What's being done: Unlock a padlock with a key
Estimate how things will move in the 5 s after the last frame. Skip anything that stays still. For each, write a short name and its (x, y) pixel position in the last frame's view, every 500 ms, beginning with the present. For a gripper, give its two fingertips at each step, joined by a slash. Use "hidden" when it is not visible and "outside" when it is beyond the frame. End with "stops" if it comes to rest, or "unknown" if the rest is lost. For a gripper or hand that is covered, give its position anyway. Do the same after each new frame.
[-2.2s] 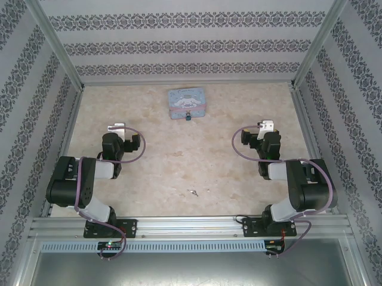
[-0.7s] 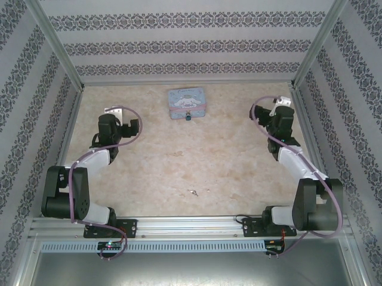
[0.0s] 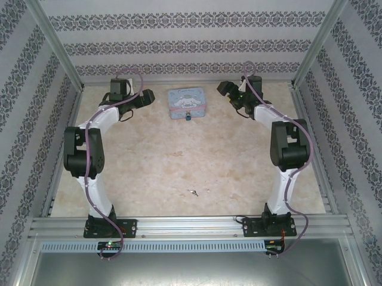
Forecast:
light blue cartoon tin box: (187, 103) (186, 103) (186, 107) (189, 121) (188, 136) (189, 140) stops
small blue padlock: (188, 117) (187, 117) (186, 121) (189, 137) (188, 152) (189, 157) stops
robot's left gripper: (137, 100)/(153, 94) (160, 103)/(173, 95) (171, 105)/(183, 97) (173, 125)/(188, 118) (171, 141)/(186, 136) (172, 142)/(188, 137) (163, 136)/(180, 133) (157, 134)/(174, 131) (152, 138)/(170, 135) stops
robot's right gripper: (219, 86)/(228, 96) (203, 86)/(210, 96) (198, 93)/(204, 101) (201, 112)/(207, 119) (198, 133)/(205, 139) (198, 135)/(210, 145) (240, 117)/(251, 130) (242, 126)/(250, 135) (198, 173)/(207, 172) (194, 188)/(200, 185) (189, 191)/(195, 187)

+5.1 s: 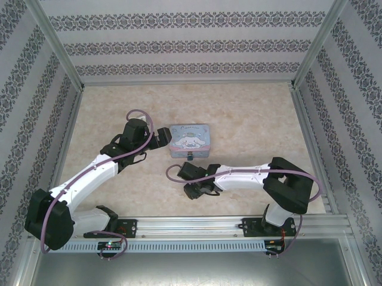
robot's left gripper: (151, 138)/(169, 132) (151, 138)/(169, 133) (151, 139)/(169, 133) (152, 140)/(171, 135) (165, 140)/(179, 131) (177, 143)/(182, 128) (190, 144)/(191, 130) (194, 140)/(193, 126) (194, 135)/(193, 127) (196, 138)/(194, 125) (196, 138)/(194, 124)
robot's right gripper: (189, 191)/(195, 187) (189, 191)/(195, 187) (191, 190)/(194, 188) (195, 178)/(195, 178) (196, 156)/(196, 156) (194, 138)/(195, 138) (192, 131)/(192, 132) (189, 129)/(190, 129) stops

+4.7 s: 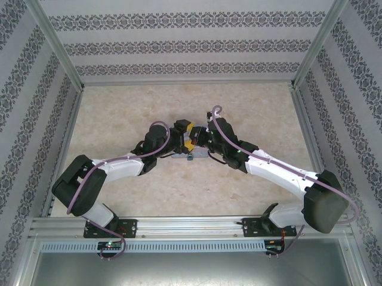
small silver keys: hidden hidden hidden hidden hidden (193, 139) (193, 126) (191, 121) stops
robot's left gripper: (196, 139)/(195, 124) (196, 135)/(194, 125) (196, 135)/(194, 125) (196, 135)/(195, 128) (196, 133)/(195, 131) (192, 135)/(192, 135) (193, 119)/(193, 119) (191, 113)/(191, 113) stops
robot's right gripper: (191, 129)/(191, 130) (190, 130)/(191, 130) (195, 132)/(195, 132) (196, 132)/(196, 132) (196, 132)/(197, 132) (206, 137)/(215, 142) (208, 138)/(215, 142) (199, 121)/(202, 124) (197, 116)/(199, 118) (193, 114)/(195, 117) (190, 115)/(191, 117)

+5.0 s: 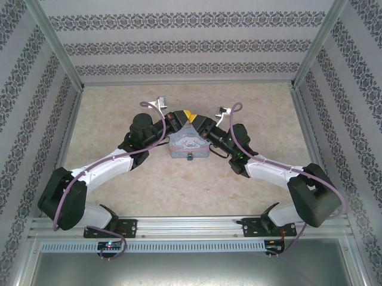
small silver keys: (190, 119) (189, 119) (189, 118) (189, 118) (190, 119) (191, 121) (191, 125) (190, 127) (190, 130) (194, 131) (198, 131)
robot's left gripper: (190, 112)/(190, 112) (190, 112)/(190, 112) (189, 111)/(189, 111) (189, 112)/(189, 112) (185, 111)/(189, 109) (186, 116)/(191, 114) (189, 119)/(192, 117) (189, 119)/(192, 117) (179, 124)/(186, 120) (167, 134)/(176, 129) (169, 148)/(180, 144)
robot's right gripper: (190, 115)/(191, 117) (189, 118)/(189, 118) (188, 118)/(189, 118) (189, 118)/(189, 118) (192, 121)/(192, 121) (192, 124)/(192, 124) (192, 125)/(192, 125) (192, 126)/(192, 126) (194, 131)/(194, 131) (198, 136)/(198, 136) (202, 134)/(202, 134)

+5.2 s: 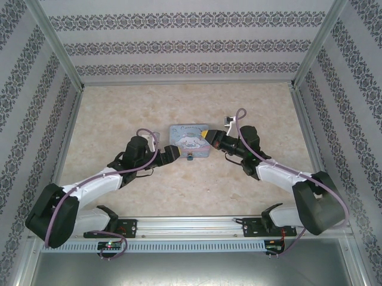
small silver keys: (200, 131) (200, 120) (196, 117) (194, 119) (194, 120) stops
robot's left gripper: (169, 155)/(181, 151) (178, 160)/(188, 157) (188, 159)/(200, 160) (186, 159)/(197, 161) (190, 156)/(201, 158) (196, 154)/(206, 156) (197, 155)/(206, 153) (196, 155)/(203, 151) (198, 153)/(204, 149) (199, 152)/(202, 150) (199, 151)/(200, 151)
robot's right gripper: (203, 132)/(203, 132) (203, 122)/(203, 123) (198, 114)/(198, 114) (196, 117)/(196, 117) stops

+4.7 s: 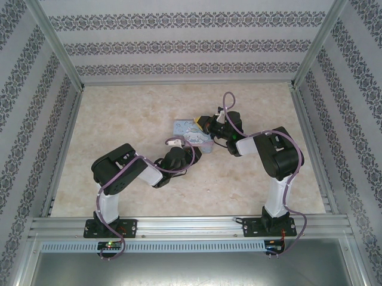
light blue cartoon tin box: (193, 136) (195, 136) (197, 138) (197, 136) (199, 135) stops
small silver keys: (193, 122) (195, 122) (207, 123) (212, 149) (210, 152) (208, 154) (207, 157) (206, 155) (205, 152) stops
robot's right gripper: (195, 119)/(195, 119) (198, 118)/(198, 119) (210, 122)/(210, 123) (214, 149)/(214, 149) (213, 159)/(213, 159) (210, 160)/(210, 160) (209, 157)/(209, 157) (208, 154)/(208, 155) (207, 151)/(207, 151) (207, 152)/(207, 152) (208, 154)/(208, 155)

